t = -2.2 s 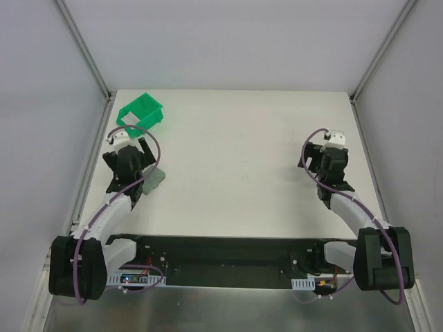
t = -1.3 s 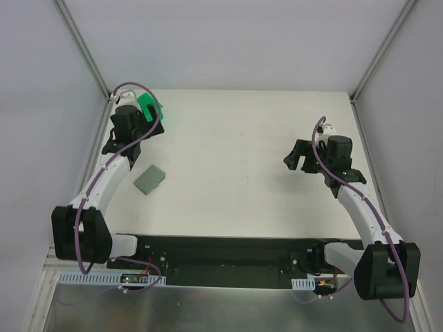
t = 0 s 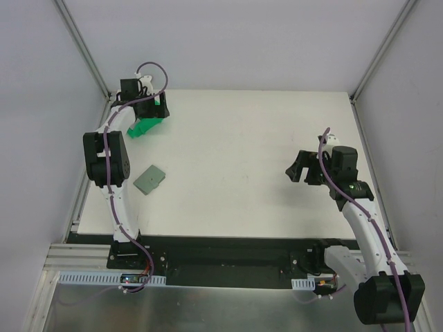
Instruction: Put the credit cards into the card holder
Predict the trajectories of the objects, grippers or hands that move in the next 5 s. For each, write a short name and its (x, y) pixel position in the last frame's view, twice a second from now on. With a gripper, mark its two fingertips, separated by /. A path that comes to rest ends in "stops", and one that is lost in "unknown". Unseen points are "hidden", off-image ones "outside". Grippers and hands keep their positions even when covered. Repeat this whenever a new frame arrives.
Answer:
green plastic bin: (141, 116) (151, 121) (170, 133) (189, 140) (209, 143) (215, 144) (219, 143) stops
stack of white credit cards: (132, 120) (140, 124) (162, 136) (179, 142) (199, 144) (204, 145) (208, 145) stops
robot's left gripper: (151, 113)/(170, 113) (162, 122)/(178, 122) (187, 131)/(202, 132) (212, 137)/(226, 138) (234, 142)/(248, 143) (242, 144)/(257, 144) (204, 131)/(222, 132) (136, 161)/(154, 154) (130, 169)/(147, 164) (140, 177)/(152, 174) (157, 176)/(158, 176)
robot's right gripper: (287, 171)/(308, 172) (286, 173)/(306, 175) (284, 172)/(303, 175) (284, 175)/(303, 178) (285, 177)/(304, 180) (286, 176)/(305, 180) (285, 177)/(304, 181) (281, 177)/(300, 180) stops

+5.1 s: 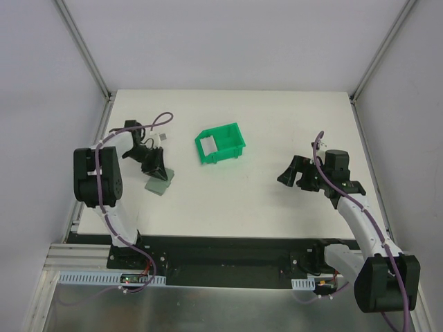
grey-green card holder: (160, 181) (160, 181) (161, 181) (185, 190) (209, 203) (220, 210) stops
robot's left gripper: (167, 178)/(168, 178) (150, 166)/(164, 166) (145, 179)/(156, 177) (176, 184)/(178, 184) (206, 202)/(210, 203) (213, 201)/(224, 203) (204, 200)/(220, 203) (184, 191)/(205, 193) (206, 204)/(218, 210) (210, 207)/(216, 210) (213, 209)/(215, 209)
robot's right gripper: (279, 178)/(296, 182) (278, 178)/(295, 181) (278, 178)/(294, 182) (275, 180)/(292, 183) (256, 207)/(270, 208) (236, 211)/(247, 213) (228, 207)/(238, 209) (235, 207)/(248, 208) (229, 212)/(238, 214) (228, 213)/(235, 215) (227, 213)/(232, 214)

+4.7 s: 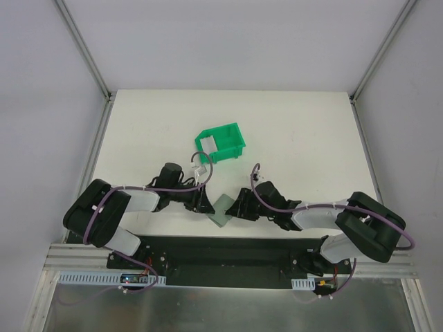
robot's left gripper: (211, 209)/(215, 210) (214, 206)/(217, 207) (216, 203)/(217, 203) (217, 205)/(217, 205) (216, 205)/(217, 205) (215, 205)/(216, 205) (215, 203)/(216, 204) (215, 203)/(216, 204) (214, 204)/(215, 204) (212, 205)/(212, 205) (209, 202)/(210, 202)
robot's right gripper: (226, 213)/(233, 214) (226, 212)/(231, 214) (227, 213)/(232, 214) (225, 206)/(230, 206) (224, 212)/(229, 211) (224, 210)/(229, 209) (222, 210)/(228, 209) (222, 211)/(225, 210) (218, 211)/(221, 210) (217, 215)/(217, 215) (222, 222)/(226, 219)

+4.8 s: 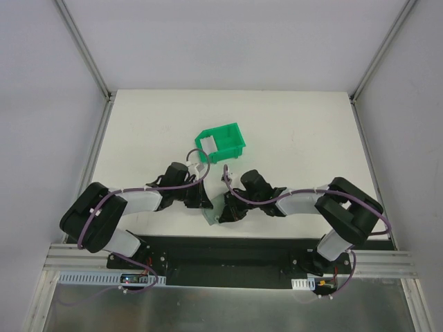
grey-green card holder: (216, 209) (215, 205) (215, 202) stops
robot's left gripper: (211, 204)/(212, 204) (207, 203)/(208, 203) (208, 201)/(209, 201) (206, 202)/(208, 202) (209, 199)/(210, 199) (208, 199)/(209, 199) (196, 196)/(210, 198) (207, 193)/(220, 197) (211, 194)/(216, 196) (212, 192)/(215, 193) (212, 191)/(212, 191)
robot's right gripper: (219, 221)/(220, 220) (226, 215)/(235, 213) (221, 207)/(233, 210) (220, 207)/(230, 210) (217, 202)/(226, 204) (224, 208)/(225, 208) (226, 205)/(226, 205) (225, 201)/(225, 201) stops

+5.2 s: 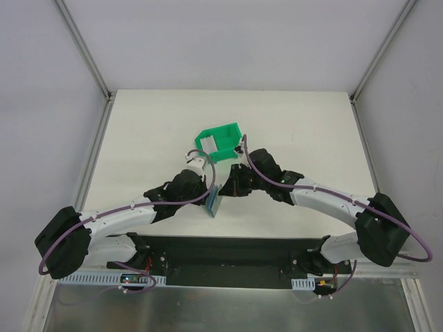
green plastic bin: (220, 143) (220, 143) (220, 143) (220, 143) (220, 143) (220, 143) (221, 144) (225, 148) (229, 158) (229, 163) (229, 165)
grey-green card holder: (213, 201) (217, 204) (214, 207) (215, 207) (213, 207) (213, 207) (213, 208) (214, 208) (215, 209) stops
stack of white credit cards: (208, 145) (208, 145) (208, 145) (208, 145) (208, 145) (208, 145) (209, 146) (213, 148) (216, 159) (217, 165) (217, 165)
robot's left gripper: (208, 192)/(209, 193) (201, 196)/(201, 196) (195, 202)/(196, 202) (198, 197)/(198, 197) (198, 197)/(198, 197) (197, 197)/(198, 197) (197, 197)/(198, 197) (197, 197)/(198, 197) (199, 198)/(199, 198) (201, 199)/(202, 199) (202, 200)/(202, 200)
robot's right gripper: (220, 193)/(220, 193) (247, 207)/(247, 207) (245, 205)/(246, 205) (235, 190)/(244, 191) (239, 148)/(250, 151) (238, 140)/(248, 143) (242, 143)/(246, 144) (244, 150)/(246, 150) (250, 161)/(251, 161) (250, 165)/(251, 165) (247, 166)/(257, 165)

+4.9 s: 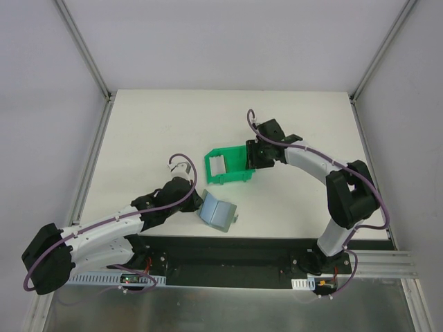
grey-green card holder: (217, 212) (218, 212) (218, 213) (219, 215) (219, 218) (221, 216) (222, 213) (224, 209) (225, 206) stops
robot's left gripper: (202, 200)/(202, 200) (202, 200)/(202, 200) (201, 202)/(201, 202) (200, 207)/(200, 207) (198, 215)/(200, 215) (199, 219)/(200, 219) (201, 215)/(201, 215) (205, 209)/(205, 209) stops
robot's right gripper: (247, 168)/(256, 167) (246, 154)/(254, 154) (221, 203)/(224, 203) (223, 215)/(226, 214) (223, 214)/(226, 214) (223, 214)/(226, 214) (223, 205)/(226, 204) (224, 196)/(229, 195) (224, 167)/(237, 166) (232, 161)/(245, 161) (229, 154)/(241, 153)

